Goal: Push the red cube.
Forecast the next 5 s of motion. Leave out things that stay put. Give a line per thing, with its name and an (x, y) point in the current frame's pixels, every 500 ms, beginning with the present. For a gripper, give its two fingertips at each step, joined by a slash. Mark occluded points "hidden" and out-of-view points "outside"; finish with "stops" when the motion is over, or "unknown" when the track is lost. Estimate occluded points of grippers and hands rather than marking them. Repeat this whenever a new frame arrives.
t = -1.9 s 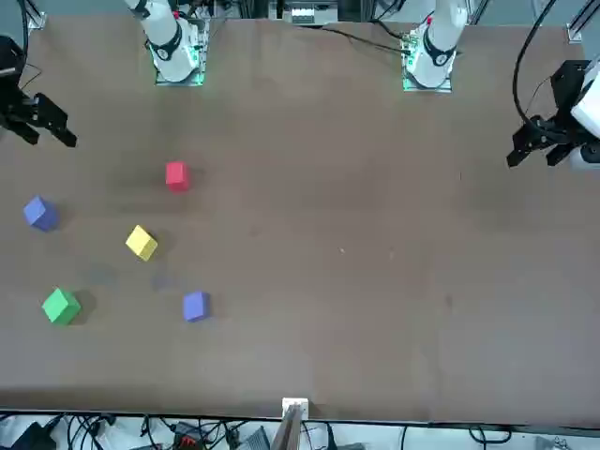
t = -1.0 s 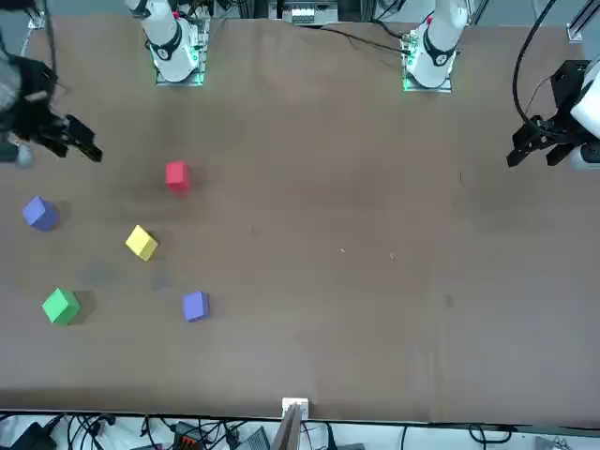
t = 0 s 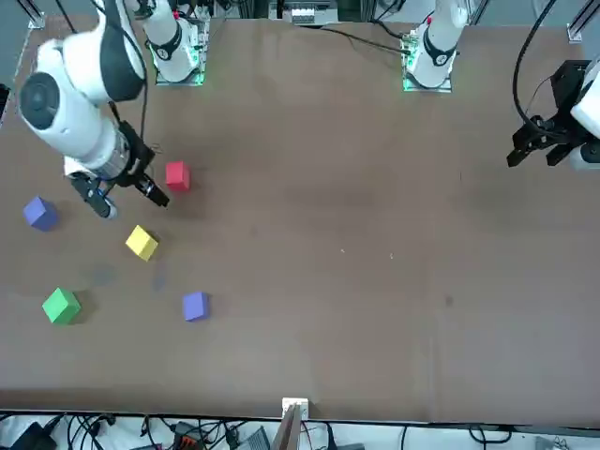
red cube: (177, 176) (177, 176) (177, 176) (177, 176) (177, 176) (177, 176) (177, 176) (174, 177) (170, 177) (161, 179) (146, 179)
left gripper: (167, 203)/(162, 205) (172, 211)/(164, 214) (182, 212)/(173, 215) (197, 212)/(189, 215) (199, 202)/(190, 204) (198, 194)/(188, 196) (198, 191)/(188, 193) (192, 194)/(183, 196) (184, 196)/(174, 198) (171, 199)/(161, 201) (151, 199)/(141, 201)

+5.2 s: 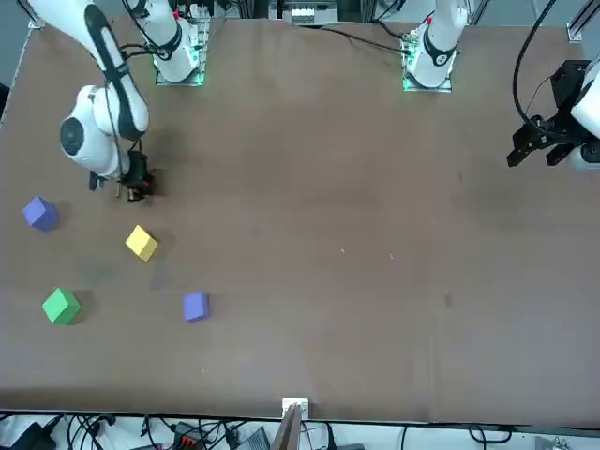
red cube: (138, 179) (125, 176) (112, 173) (99, 166) (86, 157) (77, 151) (69, 149) (64, 147) stops
left gripper: (141, 199)/(131, 201) (125, 195)/(115, 196) (110, 190)/(99, 191) (96, 182)/(85, 183) (85, 172)/(74, 172) (76, 161)/(65, 163) (70, 158)/(58, 160) (68, 160)/(57, 161) (75, 164)/(65, 166) (83, 162)/(72, 166) (87, 160)/(76, 164)

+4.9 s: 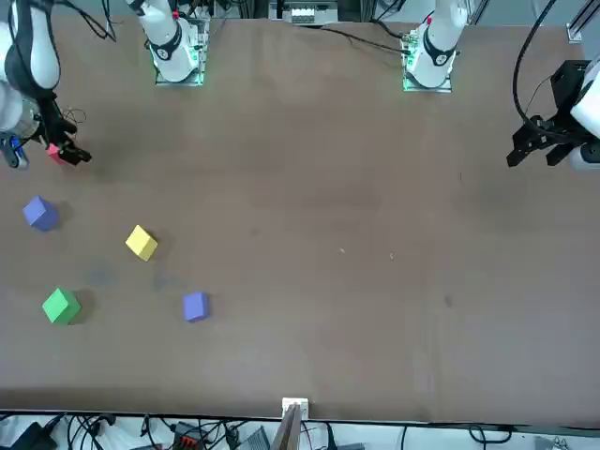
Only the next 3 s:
left gripper: (89, 159)/(77, 164) (82, 162)/(75, 165) (75, 164)/(71, 166) (70, 163)/(56, 164) (77, 153)/(39, 147) (80, 135)/(42, 136) (78, 133)/(39, 135)

